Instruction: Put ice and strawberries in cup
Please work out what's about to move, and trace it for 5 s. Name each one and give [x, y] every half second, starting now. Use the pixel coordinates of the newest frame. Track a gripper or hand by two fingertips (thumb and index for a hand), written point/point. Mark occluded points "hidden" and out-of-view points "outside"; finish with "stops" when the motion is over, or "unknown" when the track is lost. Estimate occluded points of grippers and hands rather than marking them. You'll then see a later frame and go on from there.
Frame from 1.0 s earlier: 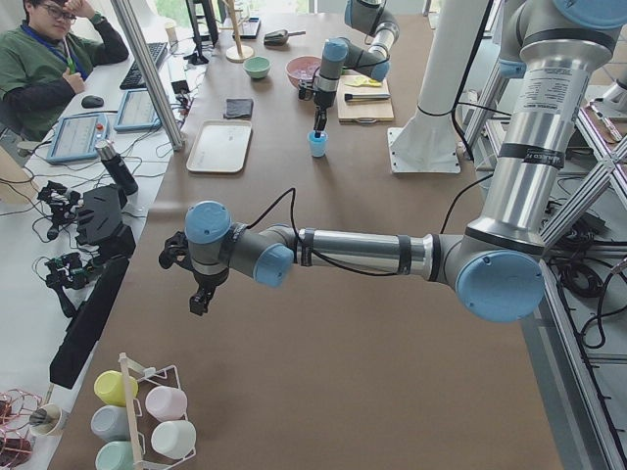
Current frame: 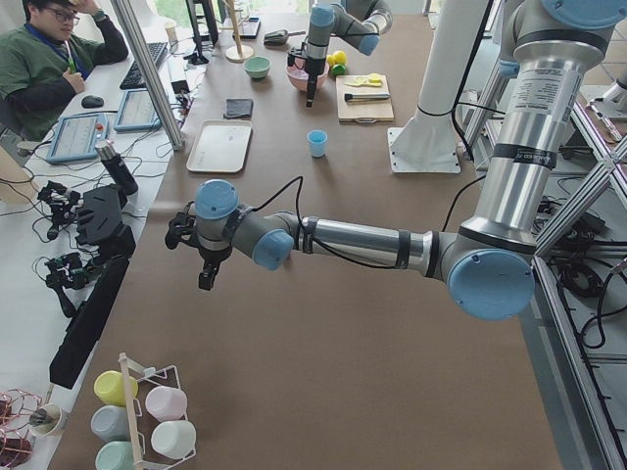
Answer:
small red strawberry: hidden hidden [284, 252] [284, 252] [284, 251] [284, 250] [284, 235] [283, 198] hidden hidden hidden
green-handled reacher stick: [70, 57] [70, 57] [70, 56] [69, 51] [68, 48] [68, 45] [67, 46] [67, 51] [70, 48] [73, 44] [76, 41]
left gripper: [203, 289]/[209, 287] [234, 267]/[238, 265] [260, 253]/[263, 250] [275, 254]/[279, 250] [281, 254]/[286, 249] [282, 252]/[286, 249] [282, 237]/[287, 236] [280, 199]/[286, 199] [292, 176]/[297, 176] [305, 154]/[309, 154] [315, 134]/[320, 134]
right gripper: [308, 107]/[311, 106] [301, 86]/[304, 85] [296, 71]/[299, 70] [295, 68]/[298, 67] [295, 67]/[298, 66] stops
hand on the right: [74, 9]/[70, 2] [76, 8]/[70, 2] [76, 7]/[70, 2] [75, 5]/[67, 0] [72, 9]/[64, 5] [67, 18]/[61, 14] [64, 25]/[58, 20] [63, 27]/[55, 20] [63, 27]/[59, 19] [63, 27]/[64, 18] [64, 28]/[66, 17]

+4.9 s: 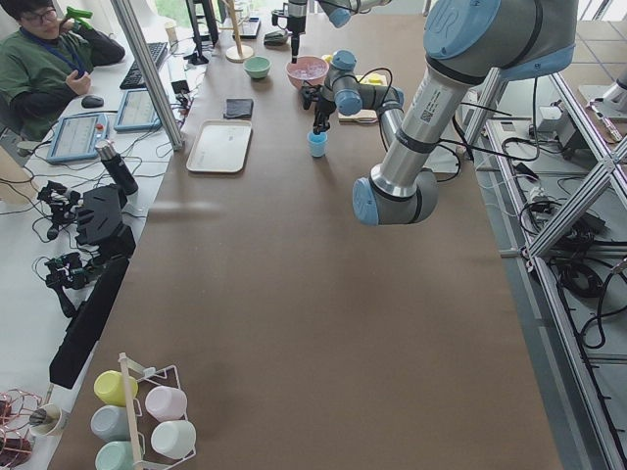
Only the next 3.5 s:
green-handled reacher stick: [76, 41] [75, 43] [71, 45] [66, 47] [62, 49] [64, 46] [69, 41] [73, 37]
left gripper: [315, 134]/[319, 134] [315, 137]/[320, 137] [289, 168]/[294, 168] [259, 203]/[264, 203] [230, 239]/[234, 238] [229, 271]/[233, 269] [237, 302]/[240, 299] [244, 333]/[247, 329]
right gripper: [293, 63]/[296, 62] [293, 63]/[296, 62] [292, 52]/[295, 51] [290, 40]/[293, 39] [288, 28]/[291, 27] [289, 23]/[292, 22] [290, 19]/[293, 19] [292, 16]/[294, 16]
hand on the left: [76, 70]/[87, 74] [76, 70]/[87, 74] [74, 68]/[83, 72] [72, 66]/[79, 70] [69, 63]/[74, 68] [66, 64]/[72, 68] [62, 65]/[70, 68] [58, 66]/[67, 68]
hand on the right: [64, 27]/[68, 17] [63, 28]/[59, 20] [63, 26]/[58, 18] [63, 24]/[57, 14] [63, 22]/[57, 11] [60, 24]/[53, 12] [57, 27]/[48, 16] [53, 30]/[43, 19]

